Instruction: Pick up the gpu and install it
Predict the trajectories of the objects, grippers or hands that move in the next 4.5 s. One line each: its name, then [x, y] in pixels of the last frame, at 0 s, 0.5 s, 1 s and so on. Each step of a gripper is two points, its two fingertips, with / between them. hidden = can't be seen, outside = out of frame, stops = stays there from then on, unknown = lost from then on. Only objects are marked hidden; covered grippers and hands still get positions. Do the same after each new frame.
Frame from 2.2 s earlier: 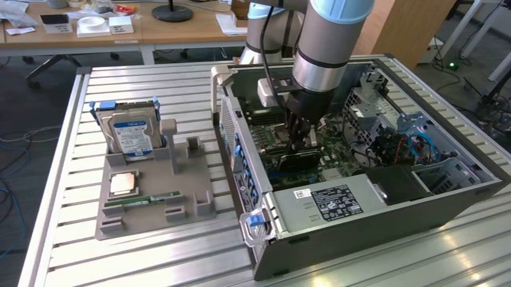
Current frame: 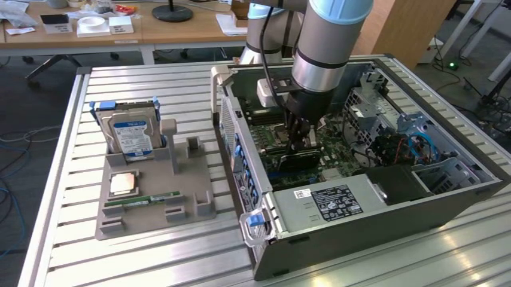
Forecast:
gripper: [291, 153]/[291, 154] [291, 153]/[291, 154] [291, 153]/[291, 154] [291, 152]/[291, 152] [292, 148]/[292, 148] [294, 143]/[294, 143] [296, 137]/[296, 137] stops

